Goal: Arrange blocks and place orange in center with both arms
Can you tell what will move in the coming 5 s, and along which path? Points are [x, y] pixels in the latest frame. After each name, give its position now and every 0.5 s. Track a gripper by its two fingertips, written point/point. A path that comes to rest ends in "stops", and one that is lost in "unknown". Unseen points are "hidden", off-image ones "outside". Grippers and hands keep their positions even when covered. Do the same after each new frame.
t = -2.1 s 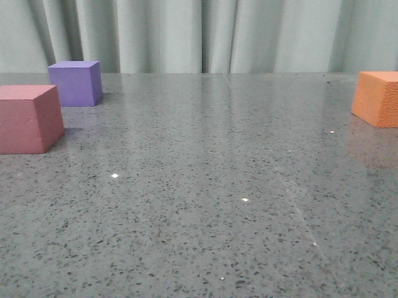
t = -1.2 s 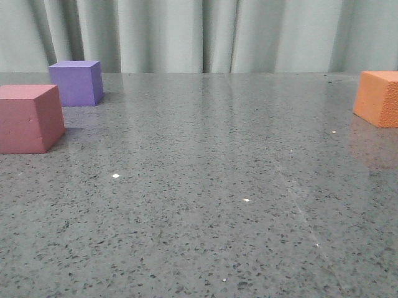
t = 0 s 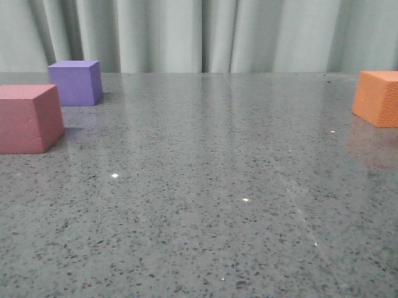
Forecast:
orange foam block: [384, 99] [384, 99] [384, 99] [384, 99] [371, 83] [260, 57] [208, 77] [194, 92] [192, 95] stops
robot's right gripper: outside outside [385, 45]/outside [373, 84]/outside [368, 90]/outside [234, 35]/[267, 44] [180, 77]/[214, 80] [177, 88]/[211, 93] [169, 83]/[215, 89] outside outside

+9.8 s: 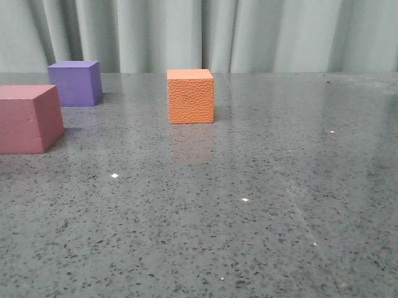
orange foam block: [190, 96] [190, 96] [190, 96] [190, 96] [190, 96] [190, 96] [190, 96] [187, 88] [147, 33] [49, 15] [30, 29]
robot's left gripper: outside outside outside outside [170, 18]/[220, 14] [165, 48]/[213, 46] [162, 83]/[209, 83] [173, 94]/[203, 94] [143, 21]/[173, 23] [38, 2]/[72, 6] [18, 24]/[50, 24]

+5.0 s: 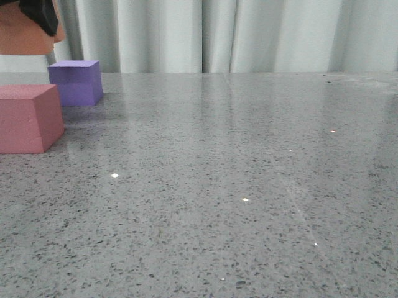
orange foam block: [30, 29] [45, 67] [52, 89] [53, 94] stops
robot's left gripper: [18, 24]/[50, 24] [36, 55]/[65, 56] [47, 93]/[75, 94] [48, 93]/[76, 94] [41, 93]/[82, 94] [15, 41]/[69, 42] outside outside outside outside outside

